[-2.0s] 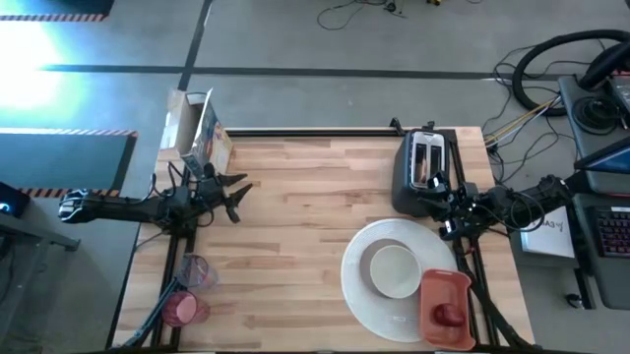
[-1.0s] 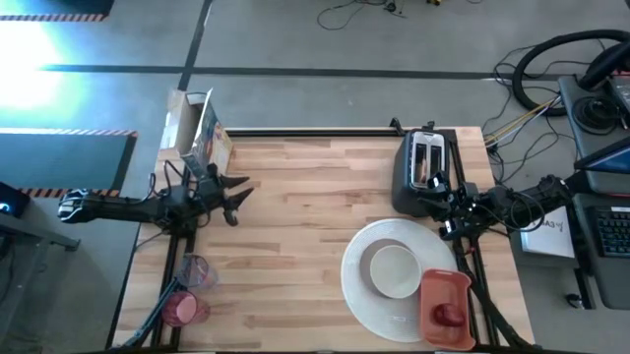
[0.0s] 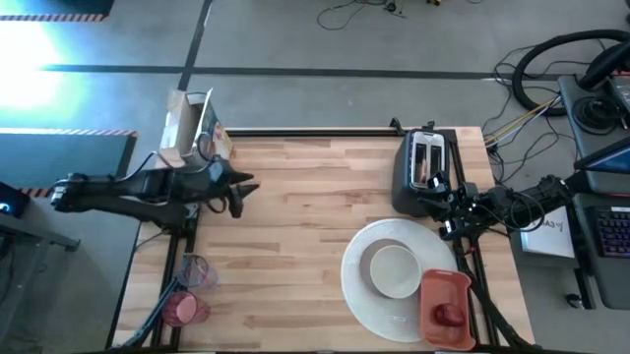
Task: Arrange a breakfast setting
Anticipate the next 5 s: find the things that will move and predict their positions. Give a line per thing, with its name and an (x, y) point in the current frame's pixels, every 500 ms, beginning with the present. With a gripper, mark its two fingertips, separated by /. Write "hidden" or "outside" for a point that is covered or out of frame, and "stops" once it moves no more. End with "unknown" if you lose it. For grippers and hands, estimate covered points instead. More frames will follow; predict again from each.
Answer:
clear purple cup: (198, 272) (198, 272) (198, 272) (198, 272) (198, 272) hidden hidden hidden hidden hidden (264, 237)
robot's left gripper: (255, 178)/(259, 186) (254, 201)/(258, 208) (248, 229)/(254, 240) (245, 253)/(248, 266) (212, 269)/(220, 281) (205, 275)/(214, 287) (200, 272)/(209, 283) (201, 271)/(209, 281) (204, 280)/(205, 282) (219, 280)/(219, 280) (256, 243)/(256, 243)

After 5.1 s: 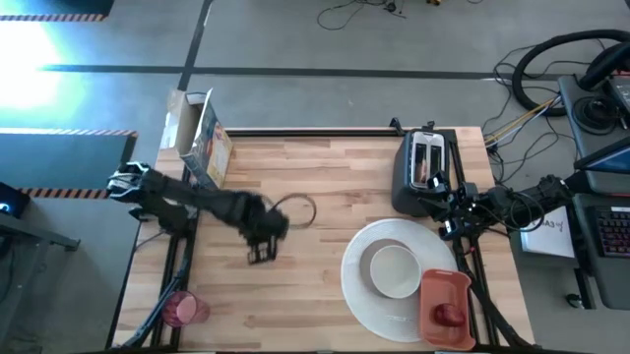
clear purple cup: (264, 237) (284, 203) (302, 172) (307, 160) (305, 156) stops
robot's left gripper: (263, 234)/(263, 234) (282, 195)/(282, 195) (297, 175)/(297, 175) (301, 164)/(301, 164) (302, 161)/(301, 162) (303, 160)/(303, 162) (298, 186)/(298, 188) (258, 235)/(259, 237) (238, 261)/(240, 269) (203, 285)/(203, 296) (186, 290)/(187, 300)

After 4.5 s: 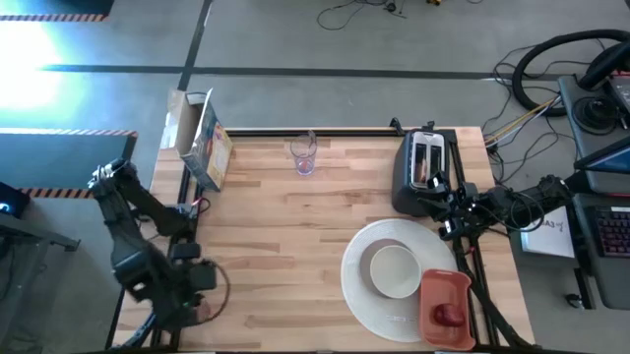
pink cup: (185, 310) (185, 310) (185, 310) (185, 310) (185, 310) (187, 312) (211, 299) (246, 263) (269, 222) (275, 188) (280, 161)
robot's left gripper: (203, 285)/(203, 296) (186, 290)/(187, 300) (187, 285)/(187, 295) (187, 287)/(187, 297) (188, 292)/(188, 298) (192, 294)/(192, 295) (209, 286)/(209, 286) (255, 240)/(255, 240) (265, 208)/(265, 208) (271, 171)/(271, 171) (271, 148)/(271, 148)

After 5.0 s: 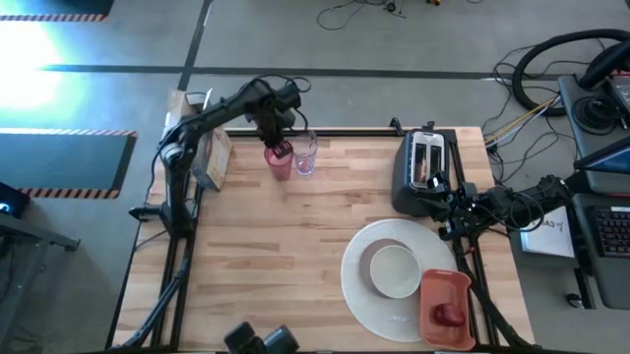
robot's left gripper: (271, 148)/(271, 148) (267, 145)/(267, 145) (264, 148)/(264, 148) (260, 146)/(263, 148) (257, 142)/(262, 147) (263, 172)/(268, 178) (283, 209)/(286, 216) (302, 230)/(304, 239) (303, 236)/(304, 245) stops

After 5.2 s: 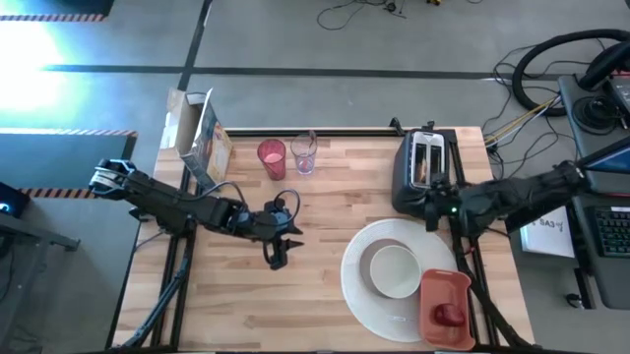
small white bowl: (396, 271) (396, 271) (396, 271) (396, 271) (396, 271) (396, 272) (395, 277) (395, 282) (366, 246) (358, 190) (358, 181)
robot's right gripper: (390, 213)/(392, 210) (395, 239)/(397, 234) (394, 257)/(394, 251) (394, 256)/(393, 250) (389, 247)/(388, 241) (387, 253)/(385, 247) (386, 256)/(385, 254) (384, 258)/(384, 258) (362, 220)/(362, 220) (363, 172)/(363, 172) (367, 166)/(368, 165)

